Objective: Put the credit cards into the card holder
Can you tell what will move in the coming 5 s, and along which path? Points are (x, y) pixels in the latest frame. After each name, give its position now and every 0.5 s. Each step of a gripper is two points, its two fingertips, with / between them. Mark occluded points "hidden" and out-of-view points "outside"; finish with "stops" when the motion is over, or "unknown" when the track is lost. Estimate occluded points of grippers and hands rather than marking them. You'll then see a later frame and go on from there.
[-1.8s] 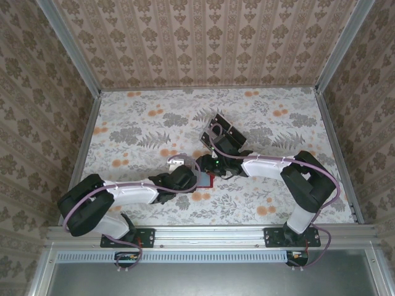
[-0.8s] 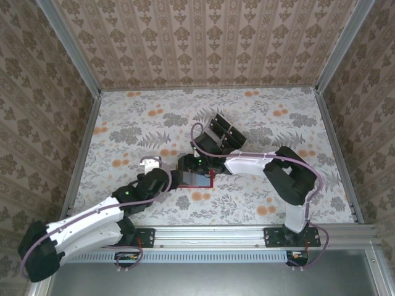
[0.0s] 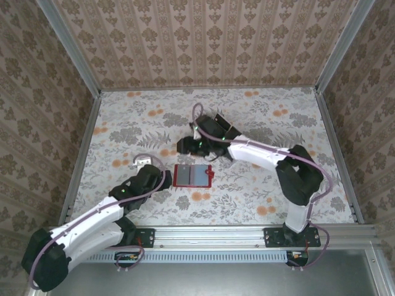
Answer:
black credit card: hidden (208, 141) (208, 141) (208, 141) (206, 138) (203, 133) (199, 135) (195, 162) (194, 167) stops
robot's left gripper: (144, 177)/(165, 173) (153, 169)/(174, 166) (154, 169)/(175, 166) (153, 169)/(174, 166) (153, 168)/(174, 165) (153, 168)/(174, 165) (153, 168)/(174, 165) (152, 171)/(173, 169) (154, 172)/(175, 171) (157, 175)/(177, 176) (155, 175)/(176, 176)
robot's right gripper: (179, 149)/(188, 150) (211, 132)/(220, 130) (207, 137)/(214, 134) (208, 135)/(212, 132) (210, 135)/(212, 134) (210, 132)/(210, 131) (201, 127)/(201, 127) (201, 167)/(202, 167) (197, 167)/(198, 167) (201, 168)/(201, 168) (201, 168)/(201, 168)

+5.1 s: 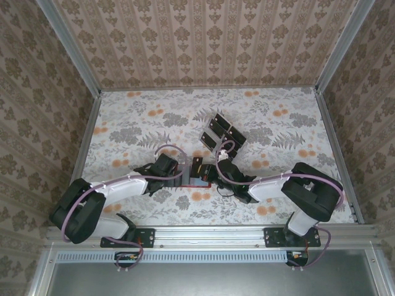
black credit card: (196, 167) (196, 168) (196, 169) (196, 169) (196, 171) (195, 175) (194, 176) (192, 175) (189, 175) stops
robot's right gripper: (200, 167)/(200, 168) (200, 168)/(200, 169) (200, 169)/(201, 169) (200, 169)/(200, 170) (199, 172)/(199, 172) (198, 175)/(199, 175) (198, 177)/(198, 177) (196, 176)/(196, 176) (193, 175)/(193, 175) (195, 172)/(201, 174) (194, 172)/(197, 173)

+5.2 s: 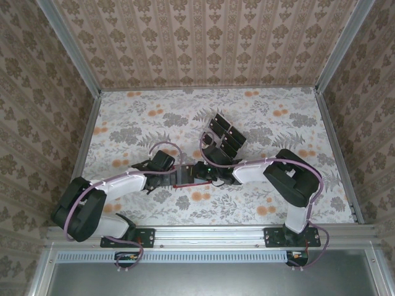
robot's right gripper: (193, 172)/(195, 173) (190, 172)/(191, 172) (187, 173)/(190, 173) (188, 171)/(192, 172) (188, 172)/(193, 172) (183, 173)/(188, 174) (185, 169)/(193, 169) (188, 172)/(196, 172) (184, 172)/(191, 172) (179, 174)/(187, 174) (181, 170)/(189, 170)

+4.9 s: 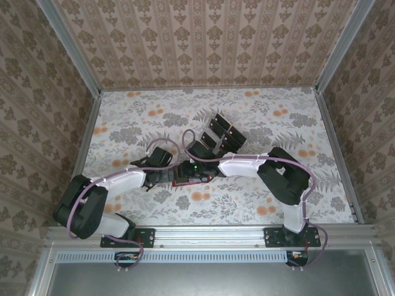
robot's left gripper: (147, 175)/(168, 173) (143, 172)/(164, 169) (143, 172)/(164, 169) (143, 175)/(164, 172) (142, 177)/(163, 174) (143, 177)/(164, 173) (141, 175)/(162, 171) (142, 170)/(164, 166) (143, 170)/(164, 166) (145, 170)/(167, 166) (146, 169)/(168, 165)
robot's right gripper: (180, 173)/(188, 173) (182, 168)/(191, 168) (177, 172)/(186, 172) (176, 172)/(185, 172) (175, 172)/(184, 172) (174, 172)/(182, 172) (174, 166)/(183, 165) (186, 166)/(195, 164) (198, 169)/(207, 168) (186, 163)/(196, 161) (185, 168)/(195, 167)

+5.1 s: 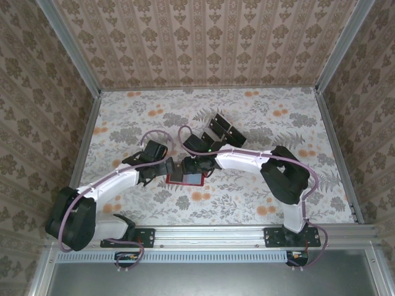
robot's left gripper: (146, 169)/(168, 165) (149, 178)/(170, 175) (158, 175)/(179, 175) (161, 176)/(182, 177) (160, 175)/(181, 176) (160, 175)/(181, 175) (159, 175)/(180, 175) (141, 168)/(163, 164) (140, 171)/(162, 167) (143, 173)/(164, 169) (147, 167)/(168, 163)
robot's right gripper: (186, 169)/(196, 168) (182, 170)/(192, 170) (180, 166)/(189, 168) (179, 165)/(187, 168) (181, 164)/(190, 167) (186, 159)/(196, 161) (184, 164)/(193, 166) (165, 160)/(174, 162) (165, 163)/(174, 165) (185, 135)/(194, 135) (203, 140)/(210, 137)

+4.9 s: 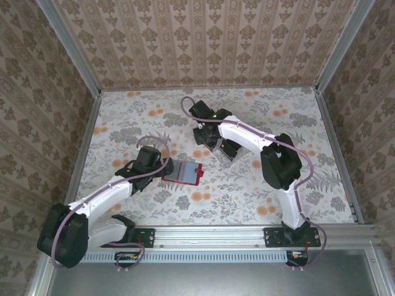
black credit card: (209, 142) (208, 141) (207, 140) (207, 138) (205, 134) (196, 143) (190, 159) (192, 161) (193, 163) (191, 162) (189, 162)
robot's left gripper: (147, 167)/(167, 163) (147, 167)/(168, 164) (147, 167)/(168, 164) (147, 167)/(168, 164) (145, 168)/(166, 164) (138, 177)/(160, 172) (138, 181)/(159, 175) (146, 186)/(167, 180) (147, 177)/(168, 171) (153, 176)/(173, 172) (149, 180)/(170, 175)
robot's right gripper: (200, 139)/(208, 136) (206, 140)/(213, 137) (208, 140)/(213, 138) (208, 139)/(211, 138) (207, 135)/(207, 135) (197, 141)/(198, 141) (192, 158)/(193, 158) (194, 159)/(194, 159) (196, 163)/(196, 163) (194, 162)/(195, 162) (192, 162)/(193, 162)

